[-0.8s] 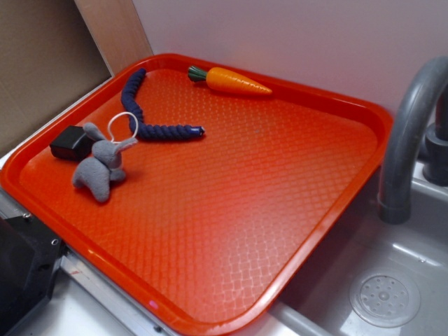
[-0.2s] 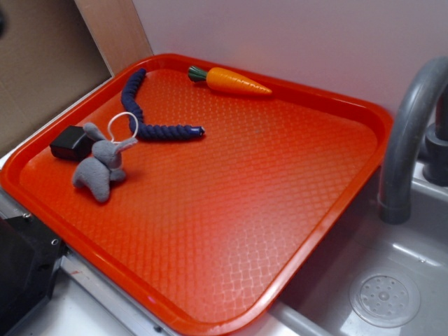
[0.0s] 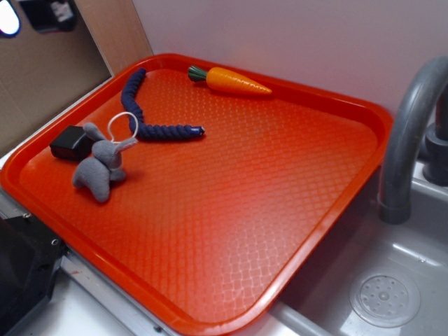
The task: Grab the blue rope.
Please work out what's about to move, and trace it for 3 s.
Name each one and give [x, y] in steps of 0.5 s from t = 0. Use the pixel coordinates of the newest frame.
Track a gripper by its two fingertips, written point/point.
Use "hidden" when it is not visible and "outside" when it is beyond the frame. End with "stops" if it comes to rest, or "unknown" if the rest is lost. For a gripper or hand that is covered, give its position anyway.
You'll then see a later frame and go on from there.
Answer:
blue rope: [139, 119] [139, 119] [139, 119] [139, 119] [136, 120] [133, 120] [130, 121]
robot's right gripper: [15, 31]/[63, 25] [59, 63]/[110, 49] [89, 92]/[135, 77] [113, 114]/[155, 101] [121, 116]/[157, 103] [125, 115]/[146, 108] [119, 103]/[139, 99]

